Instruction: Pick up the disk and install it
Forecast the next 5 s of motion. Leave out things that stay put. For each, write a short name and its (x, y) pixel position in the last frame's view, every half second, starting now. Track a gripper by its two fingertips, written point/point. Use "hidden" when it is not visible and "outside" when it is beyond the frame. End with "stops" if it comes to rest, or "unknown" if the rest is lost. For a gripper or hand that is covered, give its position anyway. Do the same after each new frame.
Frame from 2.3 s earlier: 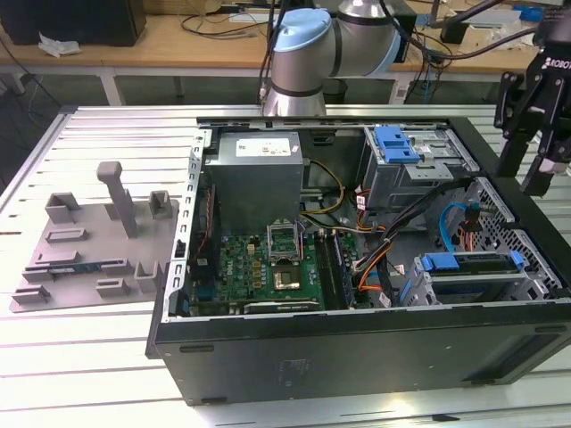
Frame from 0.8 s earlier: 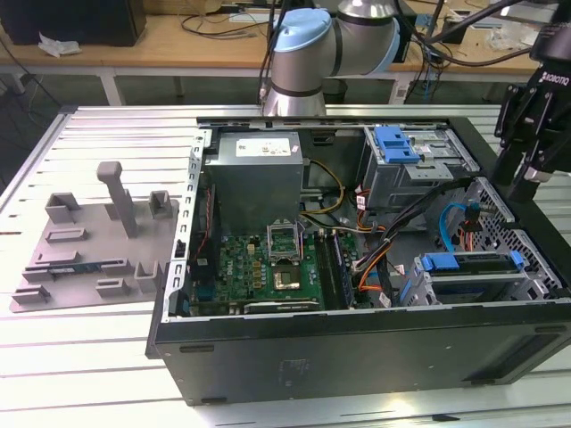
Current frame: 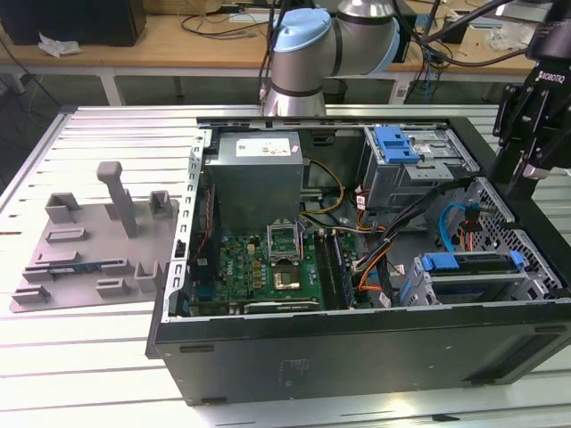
gripper: (499, 180)/(517, 195) (504, 180)/(521, 194) (507, 181)/(524, 195) (508, 182)/(526, 194) (507, 181)/(525, 191) (498, 185)/(515, 195) (490, 185)/(502, 192) (489, 188)/(499, 193) (487, 191)/(496, 196) (485, 196)/(493, 201) (484, 198)/(493, 204)

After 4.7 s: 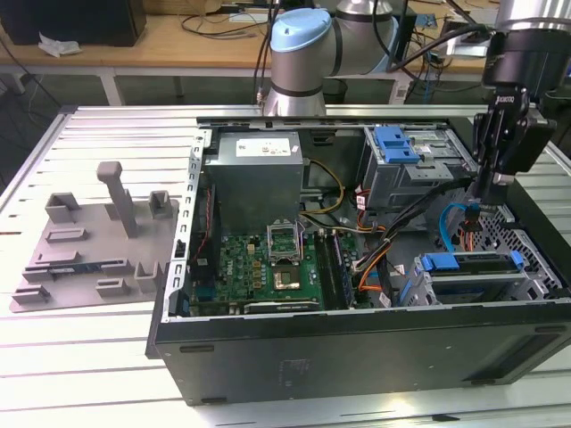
gripper: (484, 196)/(493, 202) (484, 200)/(493, 206) (484, 203)/(492, 209) (483, 208)/(489, 212) (486, 210)/(492, 214) (486, 211)/(492, 215) (481, 211)/(487, 216) (479, 209)/(484, 213) stops

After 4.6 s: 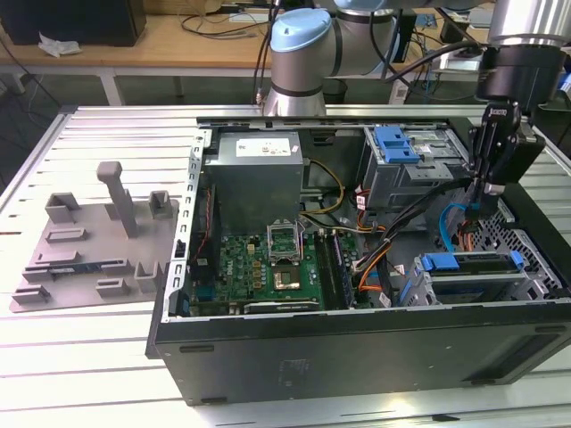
gripper: (481, 208)/(486, 212) (483, 209)/(486, 211) (485, 209)/(487, 211) (490, 217)/(492, 219) (482, 215)/(485, 217) (478, 210)/(480, 213) (483, 214)/(485, 216) (486, 216)/(488, 218) (489, 217)/(491, 220) (491, 219)/(493, 222) (494, 225)/(496, 228)

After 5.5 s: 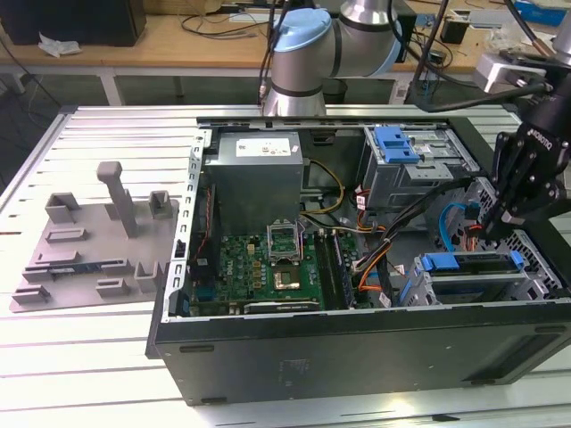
gripper: (494, 228)/(496, 232) (495, 230)/(497, 234) (496, 232)/(499, 236) (496, 233)/(499, 237) (497, 232)/(499, 237) (498, 235)/(500, 239) (500, 238)/(502, 242) stops

